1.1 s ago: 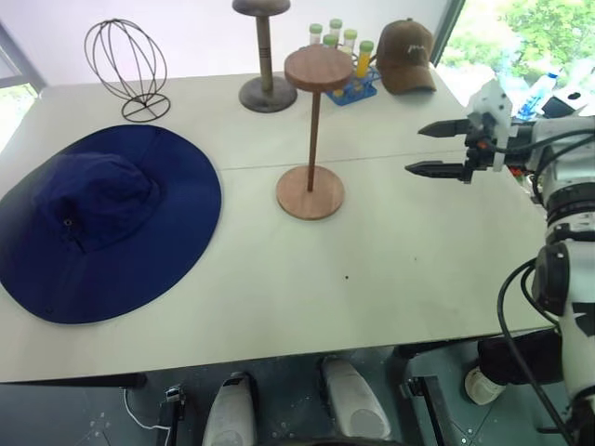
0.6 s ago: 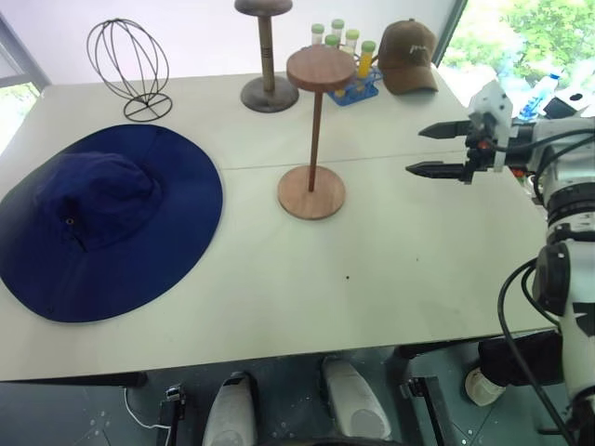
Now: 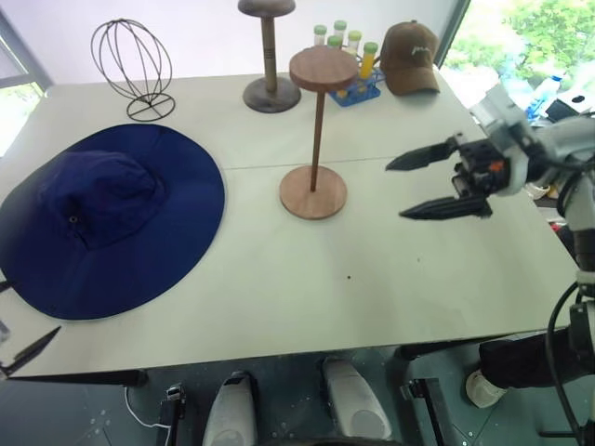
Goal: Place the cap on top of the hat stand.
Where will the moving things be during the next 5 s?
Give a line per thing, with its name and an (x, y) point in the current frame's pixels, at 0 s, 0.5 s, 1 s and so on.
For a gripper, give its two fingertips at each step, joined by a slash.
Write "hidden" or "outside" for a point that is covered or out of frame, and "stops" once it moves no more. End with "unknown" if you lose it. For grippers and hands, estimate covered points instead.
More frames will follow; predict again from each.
navy blue wide-brimmed hat: (112, 218) (112, 218) (114, 217) (127, 205) (131, 189) (135, 155) (176, 79) (277, 33) (364, 63) (367, 116) (353, 133)
left gripper: (16, 282)/(61, 326) (58, 292)/(95, 328) (89, 265)/(118, 302) (102, 236)/(123, 271) (118, 229)/(122, 242) (113, 176)/(118, 186) (128, 60)/(135, 71) (192, 0)/(198, 4) (257, 43)/(259, 45) (275, 118)/(272, 124) (267, 143)/(264, 150)
right gripper: (385, 168)/(398, 215) (373, 189)/(390, 239) (375, 186)/(392, 238) (378, 180)/(393, 232) (380, 174)/(391, 225) (401, 157)/(405, 208) (435, 130)/(430, 180) (466, 104)/(453, 153) (492, 100)/(473, 149) (501, 116)/(483, 166) (507, 128)/(491, 175)

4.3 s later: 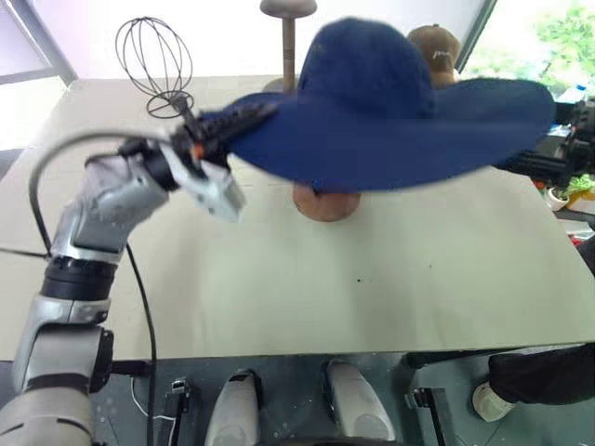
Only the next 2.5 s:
navy blue wide-brimmed hat: (372, 110) (359, 127) (346, 144) (341, 152) stops
left gripper: (278, 108)/(275, 113) (270, 133)/(267, 140) (262, 158)/(259, 166) (235, 178)/(238, 204) (146, 160)/(167, 198) (84, 138)/(108, 174)
right gripper: (499, 111)/(480, 162) (505, 123)/(488, 171) (510, 135)/(496, 181) (501, 138)/(488, 182) (489, 128)/(477, 169) (488, 119)/(478, 160)

